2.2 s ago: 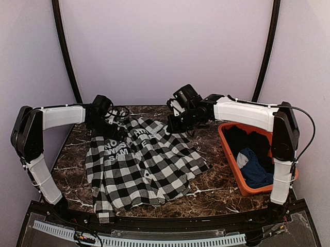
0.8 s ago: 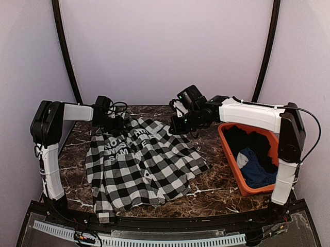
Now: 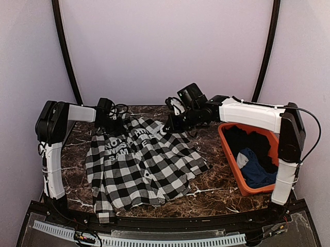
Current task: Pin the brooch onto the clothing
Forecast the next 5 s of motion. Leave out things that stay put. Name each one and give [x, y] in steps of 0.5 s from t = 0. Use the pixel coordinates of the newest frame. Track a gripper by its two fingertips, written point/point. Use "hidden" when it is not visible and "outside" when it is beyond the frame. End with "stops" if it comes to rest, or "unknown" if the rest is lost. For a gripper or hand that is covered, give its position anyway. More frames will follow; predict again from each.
round white brooch: [163, 131] [152, 128] [144, 133] [136, 138] [130, 139] [129, 136] [128, 136] [129, 137] [130, 137] [127, 135] [126, 136]
robot's left gripper: [124, 131]/[126, 130] [126, 129]/[126, 128] [120, 119]/[120, 119] [123, 126]/[123, 126] [124, 124]/[124, 124] [123, 125]/[123, 124] [127, 124]/[127, 124] [127, 127]/[127, 126] [127, 128]/[127, 128] [126, 126]/[126, 126] [124, 125]/[125, 124]
robot's right gripper: [164, 130]/[165, 130] [154, 128]/[154, 128] [144, 134]/[145, 135] [134, 138]/[134, 139] [131, 141]/[131, 142] [130, 137]/[130, 137] [129, 136]/[129, 137] [131, 138]/[131, 139] [134, 136]/[134, 137] [130, 135]/[130, 136] [127, 137]/[127, 138]

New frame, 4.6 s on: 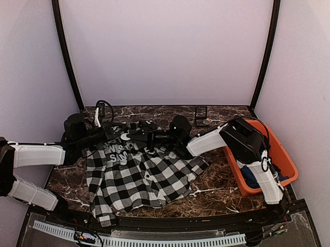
robot's right gripper: [128, 137]/[128, 138] [128, 136]/[128, 137] [128, 132]/[128, 132] [128, 134]/[128, 135] [128, 134]/[128, 135] [131, 136]/[131, 137] [131, 134]/[131, 135] [130, 133]/[130, 134] [129, 135]/[130, 136] [129, 133]/[130, 133] [133, 133]/[134, 133]

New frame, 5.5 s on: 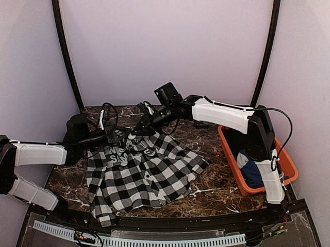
round white brooch: [131, 136] [131, 137] [131, 137] [133, 136] [132, 136] [131, 135] [130, 134] [129, 135] [129, 138] [129, 141] [131, 145]
black and white checked shirt: [140, 170] [140, 170] [140, 170] [140, 170] [140, 170] [140, 170] [140, 170] [140, 170] [140, 171] [140, 172] [142, 178]
robot's right gripper: [133, 134]/[133, 135] [131, 136]/[131, 136] [134, 134]/[135, 135] [134, 134]/[134, 134] [135, 136]/[136, 136] [134, 134]/[135, 135] [132, 133]/[133, 133] [130, 134]/[131, 135] [129, 136]/[130, 136] [129, 140]/[130, 140] [131, 145]/[131, 146]

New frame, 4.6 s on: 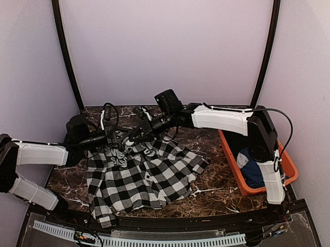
round white brooch: [129, 142] [131, 146] [136, 144] [139, 140] [140, 137] [140, 137] [141, 142] [141, 144] stops
black and white checked shirt: [140, 172] [143, 179] [145, 185] stops
robot's left gripper: [131, 130]/[131, 130] [128, 133]/[130, 133] [119, 132]/[127, 131] [113, 125]/[122, 128] [120, 134]/[127, 141] [125, 136]/[133, 145] [127, 137]/[131, 141] [130, 139]/[131, 140] [120, 129]/[129, 136] [126, 133]/[133, 142] [129, 134]/[136, 142]
robot's right gripper: [130, 141]/[130, 141] [131, 145]/[131, 145] [137, 142]/[137, 143] [142, 138]/[142, 139] [142, 135]/[142, 135] [141, 134]/[142, 135] [143, 137]/[143, 138] [142, 145]/[142, 146] stops

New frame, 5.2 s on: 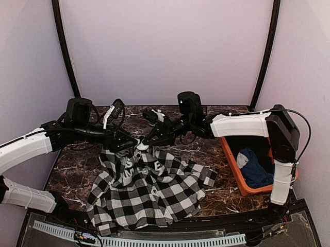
round white brooch: [142, 146] [142, 146] [141, 147] [141, 150] [141, 150] [141, 149] [142, 150] [143, 151] [144, 152] [147, 155] [147, 153]
robot's left gripper: [131, 135]/[137, 143] [135, 138]/[135, 138] [135, 138]/[135, 139] [134, 137]/[136, 140] [135, 138]/[137, 142] [136, 139]/[137, 143] [138, 142]/[138, 145] [140, 144]/[141, 147] [141, 145]/[142, 148] [142, 149]/[144, 153] [143, 148]/[145, 152]
robot's right gripper: [144, 144]/[144, 145] [143, 145]/[143, 145] [143, 146]/[143, 146] [143, 148]/[143, 148] [143, 148]/[143, 148] [143, 147]/[143, 148] [143, 148]/[143, 148] [145, 149]/[145, 150] [145, 150]/[145, 150] [147, 152]/[147, 153] [147, 151]/[147, 151]

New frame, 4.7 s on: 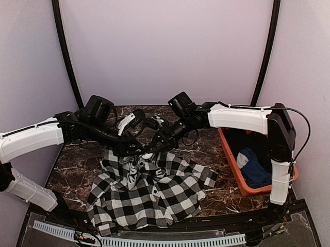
round white brooch: [147, 155] [147, 152] [148, 152] [148, 152] [148, 151] [149, 149] [150, 150] [152, 154] [153, 155] [153, 153] [153, 150]
robot's left gripper: [143, 149]/[145, 153] [143, 146]/[145, 151] [144, 146]/[145, 150] [144, 148]/[146, 152] [145, 148]/[146, 151] [145, 145]/[146, 148] [147, 147]/[149, 150] [149, 152]/[150, 154] [149, 152]/[150, 154] [149, 150]/[150, 152] [147, 146]/[150, 150]
robot's right gripper: [147, 152]/[147, 153] [147, 149]/[147, 150] [147, 148]/[148, 149] [147, 149]/[148, 150] [148, 149]/[149, 150] [148, 145]/[148, 146] [150, 147]/[150, 147] [152, 151]/[152, 152] [152, 151]/[152, 152] [153, 149]/[153, 150] [153, 147]/[153, 148]

